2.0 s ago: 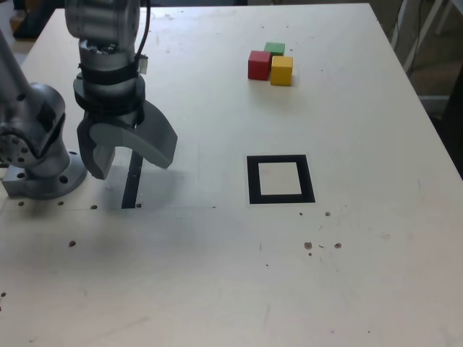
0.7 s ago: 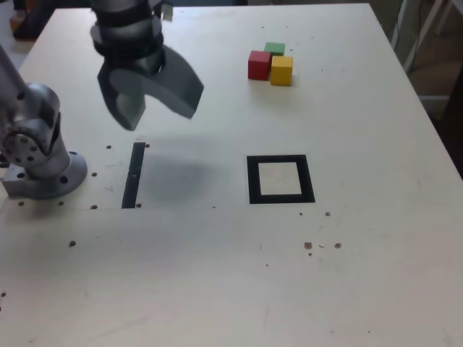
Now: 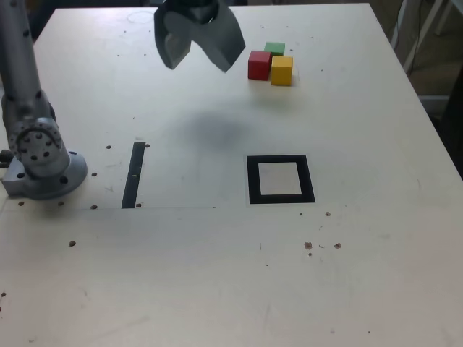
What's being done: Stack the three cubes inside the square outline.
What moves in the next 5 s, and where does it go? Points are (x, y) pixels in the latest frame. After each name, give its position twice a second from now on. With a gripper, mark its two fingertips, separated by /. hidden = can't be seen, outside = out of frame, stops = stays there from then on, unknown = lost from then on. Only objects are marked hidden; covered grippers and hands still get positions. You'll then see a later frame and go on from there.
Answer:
red cube: (259, 65) (259, 65) (259, 65) (259, 65) (259, 65) (259, 65) (259, 65) (259, 65) (260, 65) (258, 62) (257, 55)
gripper: (234, 85)/(182, 62) (239, 69)/(198, 40) (233, 64)/(212, 25) (243, 72)/(229, 36) (249, 80)/(237, 44) (258, 80)/(248, 45) (252, 82)/(244, 47) (252, 86)/(246, 52) (255, 83)/(250, 57) (257, 77)/(254, 61) (258, 68)/(256, 58)

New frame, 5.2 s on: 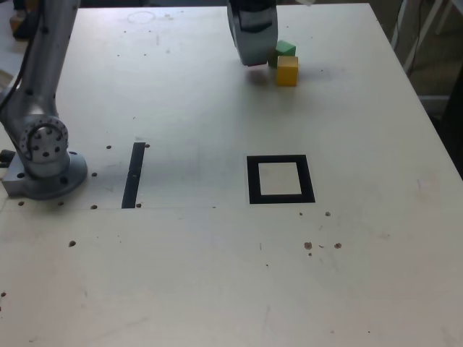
red cube: (257, 52) hidden (189, 57) (205, 88) (222, 120) (241, 139) (261, 150) (277, 160) (279, 163) (280, 167) (281, 170)
gripper: (255, 61)/(252, 51) (240, 32)/(232, 22) (191, 75)/(181, 63) (188, 93)/(174, 83) (226, 145)/(206, 140) (256, 153)/(233, 152) (275, 165)/(252, 163) (287, 169)/(265, 166) (284, 171)/(260, 168) (292, 178)/(265, 175) (317, 181)/(264, 176)

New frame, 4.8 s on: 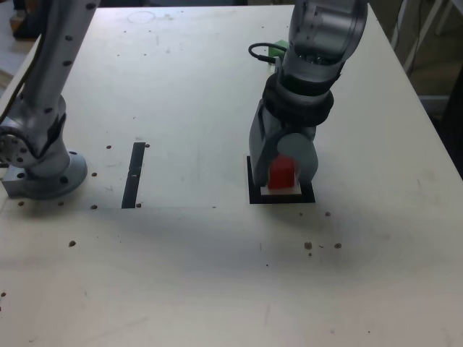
gripper: (299, 181)/(266, 178) (318, 179)/(259, 171) (316, 150)/(253, 142) (319, 84)/(261, 81) (316, 86)/(265, 80) (312, 80)/(268, 74) (309, 83)/(270, 78) (303, 80)/(278, 77) (302, 79)/(286, 78) (292, 66)/(283, 65) (287, 85)/(277, 85)

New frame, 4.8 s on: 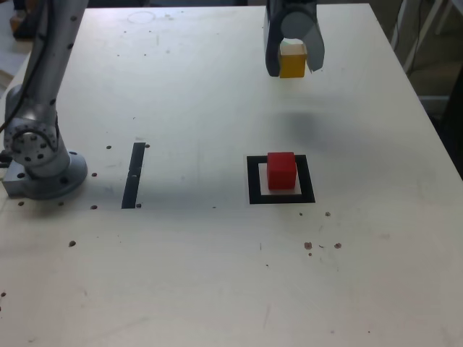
yellow cube: (292, 61) (287, 91) (283, 120) (286, 140) (286, 146) stops
gripper: (292, 71)/(283, 71) (270, 118)/(259, 117) (277, 136)/(266, 135) (286, 150)/(274, 150) (290, 158)/(274, 158) (298, 157)/(272, 156) (305, 158)/(271, 157) (322, 160)/(271, 159) (319, 127)/(255, 127) (264, 58)/(206, 50) (288, 19)/(236, 4)

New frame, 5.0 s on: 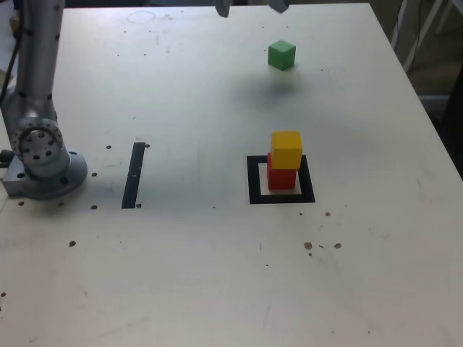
green cube: (281, 55) (281, 55) (281, 55) (281, 55) (281, 55) (281, 56) (279, 51) (275, 45) (262, 64) (278, 88) (284, 119)
gripper: (288, 19)/(236, 4) (312, 27)/(270, 3) (305, 56)/(267, 33) (299, 69)/(266, 48) (293, 64)/(273, 52) (292, 67)/(275, 58) (297, 56)/(288, 52) (277, 56)/(267, 51) (262, 71)/(248, 68) (288, 103)/(273, 102) (285, 128)/(271, 127)

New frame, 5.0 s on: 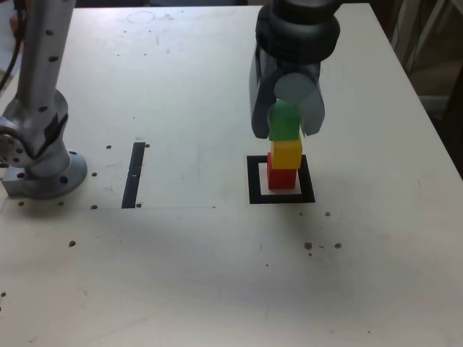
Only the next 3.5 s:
green cube: (284, 119) (286, 120) (288, 123) (290, 127) stops
gripper: (285, 128)/(271, 127) (290, 129)/(273, 128) (295, 130)/(277, 129) (313, 137)/(274, 133) (339, 138)/(272, 129) (319, 101)/(248, 94) (225, 87)/(152, 78) (180, 145)/(114, 131)

